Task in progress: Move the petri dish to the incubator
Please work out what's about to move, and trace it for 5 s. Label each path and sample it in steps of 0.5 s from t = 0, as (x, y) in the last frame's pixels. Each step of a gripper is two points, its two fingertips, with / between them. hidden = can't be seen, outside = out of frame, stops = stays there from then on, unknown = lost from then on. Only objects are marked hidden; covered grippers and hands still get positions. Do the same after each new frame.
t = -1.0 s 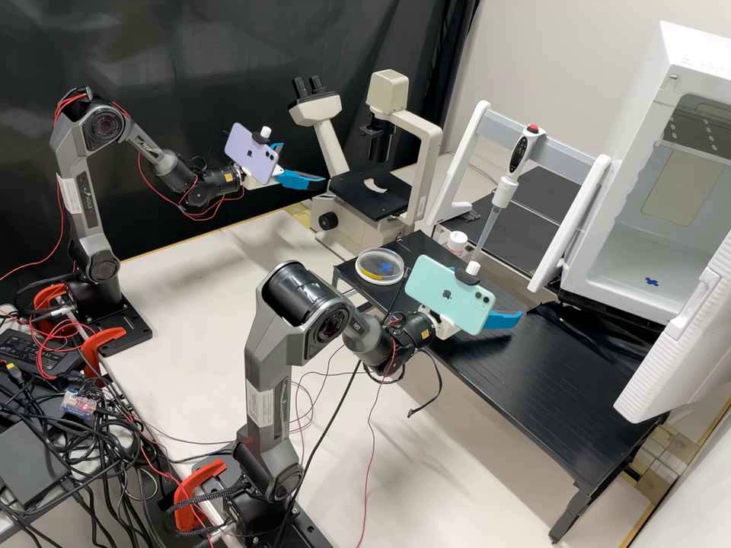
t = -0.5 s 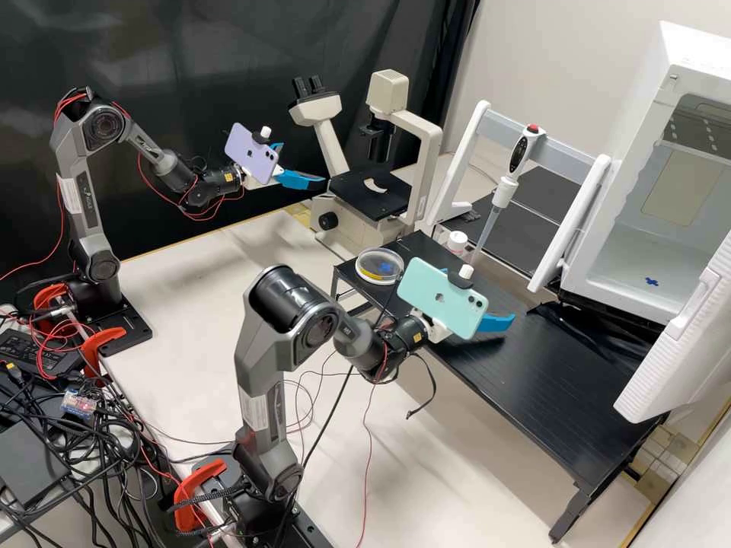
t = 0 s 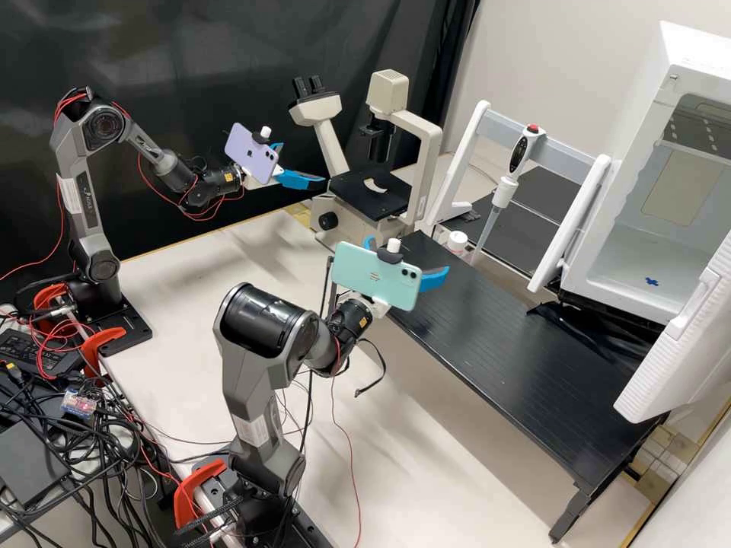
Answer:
clear petri dish with yellow liquid: (379, 266) (379, 266) (379, 266) (379, 266) (379, 266) (388, 272) (468, 293) (564, 297) (640, 298) (648, 287) (653, 280)
robot's right gripper: (448, 271)/(383, 241) (414, 275)/(349, 255) (409, 275)/(365, 259) (410, 275)/(365, 259) (409, 275)/(364, 259) (420, 283)/(375, 266) (492, 309)/(447, 281) (598, 317)/(551, 281) (673, 319)/(628, 278) (684, 308)/(641, 271) (692, 307)/(649, 273)

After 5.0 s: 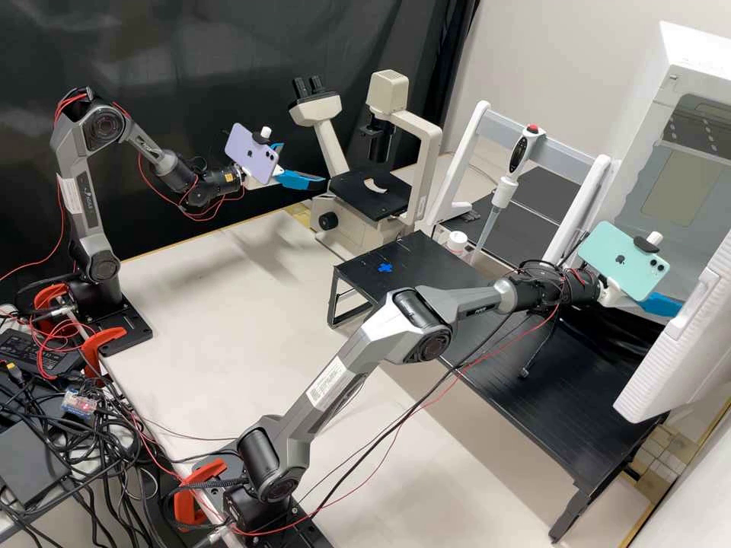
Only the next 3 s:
robot's right gripper: (692, 307)/(649, 273) (674, 302)/(633, 270) (678, 310)/(619, 266) (668, 330)/(609, 279) (636, 372)/(580, 314) (530, 360)/(470, 306) (474, 340)/(411, 285)

